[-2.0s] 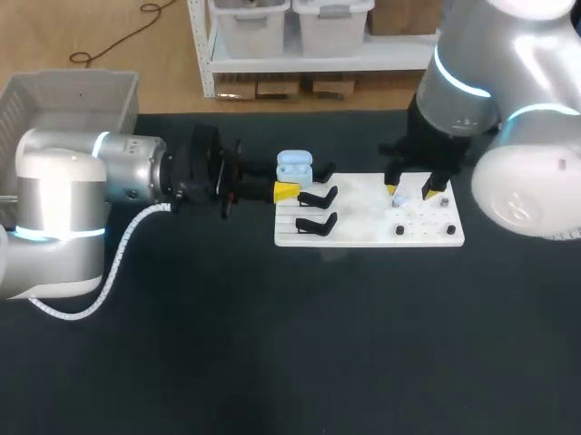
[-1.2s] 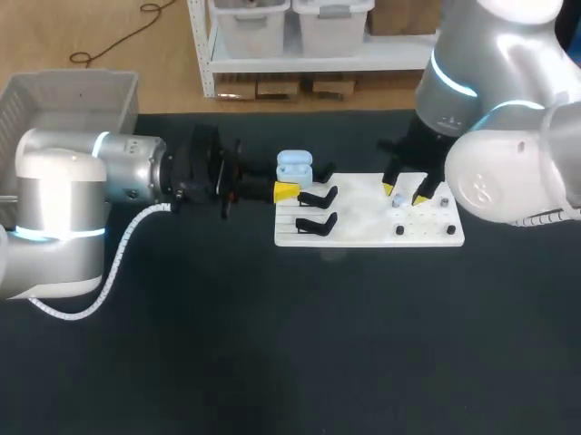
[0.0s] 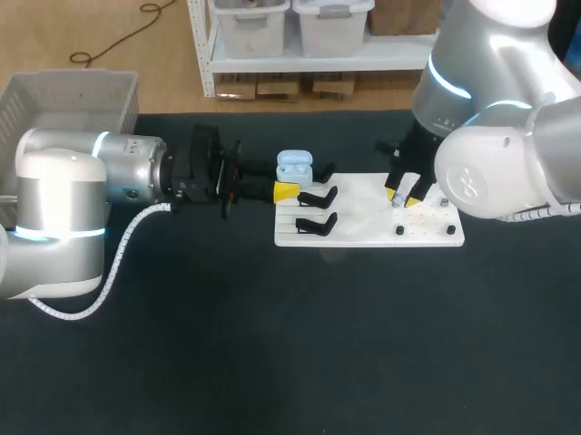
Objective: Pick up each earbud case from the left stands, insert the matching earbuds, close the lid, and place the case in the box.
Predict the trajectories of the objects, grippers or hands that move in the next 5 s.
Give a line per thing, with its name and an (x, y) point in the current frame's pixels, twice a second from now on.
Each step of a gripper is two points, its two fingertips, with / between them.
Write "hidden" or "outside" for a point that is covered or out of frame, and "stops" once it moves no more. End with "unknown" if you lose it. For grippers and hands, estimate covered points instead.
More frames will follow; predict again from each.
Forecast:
light blue earbud: (399, 200) (399, 200) (388, 190) (378, 180) (368, 170) (345, 167) (322, 164) (299, 161) (295, 162) (291, 163) (289, 163)
robot's right gripper: (395, 200)/(407, 205) (396, 202)/(405, 205) (402, 189)/(411, 193) (399, 182)/(410, 185) (360, 172)/(372, 173) (309, 168)/(321, 168) (296, 164)/(307, 164) (294, 162)/(306, 161) (289, 160)/(300, 159) (286, 164)/(297, 162) (285, 165)/(296, 163)

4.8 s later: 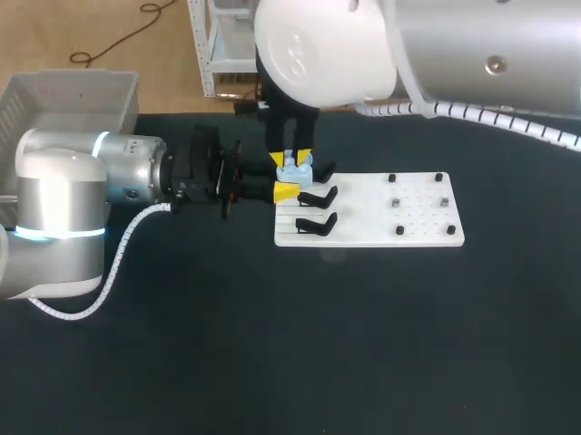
robot's right gripper: (285, 164)/(296, 163) (284, 164)/(295, 163) (281, 165)/(292, 163) (281, 165)/(292, 164) (279, 167)/(294, 165) (251, 155)/(308, 149) (299, 125)/(357, 135) (305, 153)/(362, 162) (306, 156)/(364, 165) (306, 151)/(364, 161) (326, 120)/(389, 129)

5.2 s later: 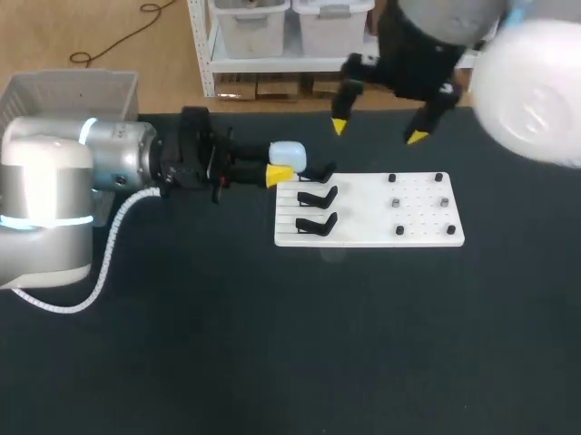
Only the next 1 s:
light blue earbud case: (288, 158) (198, 126) (108, 95)
robot's left gripper: (294, 159)/(292, 170) (251, 123)/(251, 134) (121, 89)/(125, 98)
robot's right gripper: (342, 130)/(405, 140) (358, 143)/(420, 154) (358, 143)/(419, 154)

